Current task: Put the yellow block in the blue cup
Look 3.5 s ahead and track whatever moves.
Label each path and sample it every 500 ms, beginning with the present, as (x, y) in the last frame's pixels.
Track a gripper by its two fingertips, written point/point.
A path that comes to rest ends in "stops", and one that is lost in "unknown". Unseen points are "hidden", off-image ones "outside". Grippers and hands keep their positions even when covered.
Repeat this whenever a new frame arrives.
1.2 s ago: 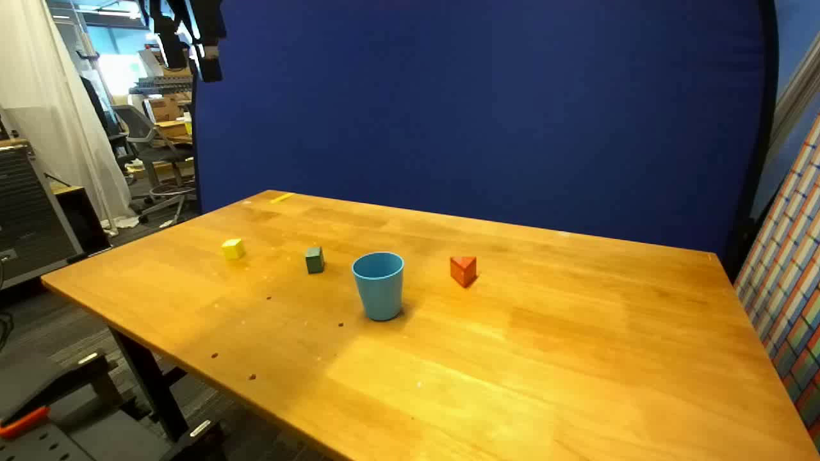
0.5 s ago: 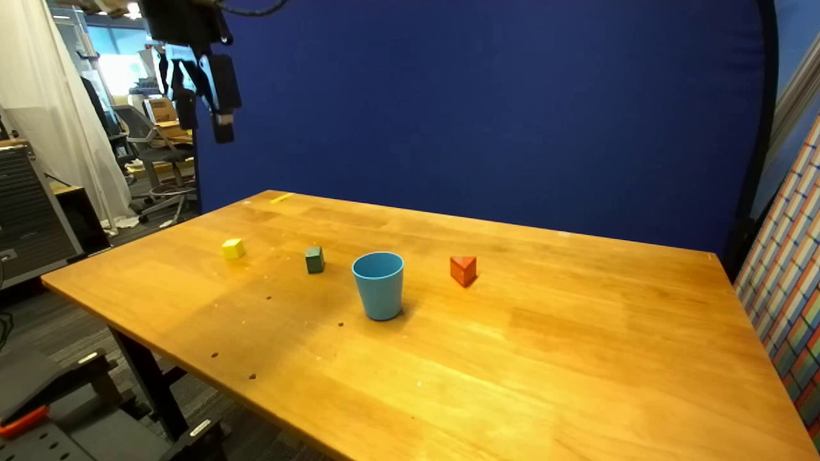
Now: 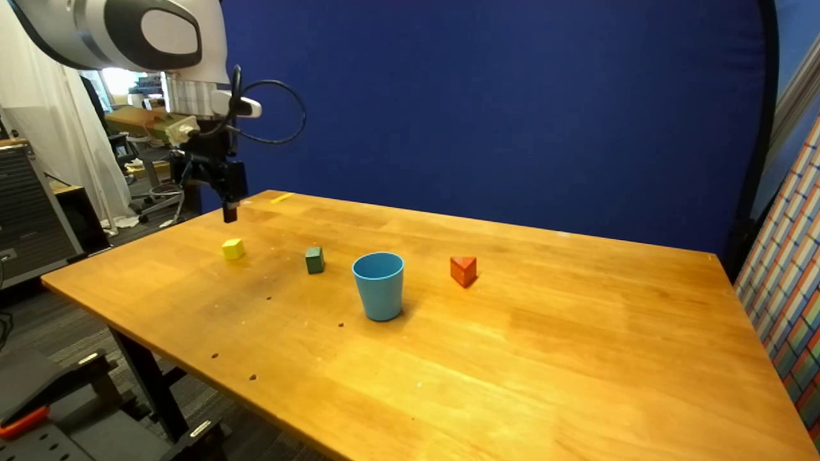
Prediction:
yellow block: (233, 248) (233, 248) (233, 248) (238, 249) (251, 247) (304, 224) (356, 206) (370, 225)
black robot gripper: (195, 209)/(231, 220) (211, 228)/(248, 238) (218, 240)/(253, 251) (228, 246)/(254, 255) (247, 245)/(261, 252) (300, 223)/(315, 230) (353, 204)/(370, 212) (368, 223)/(383, 232)

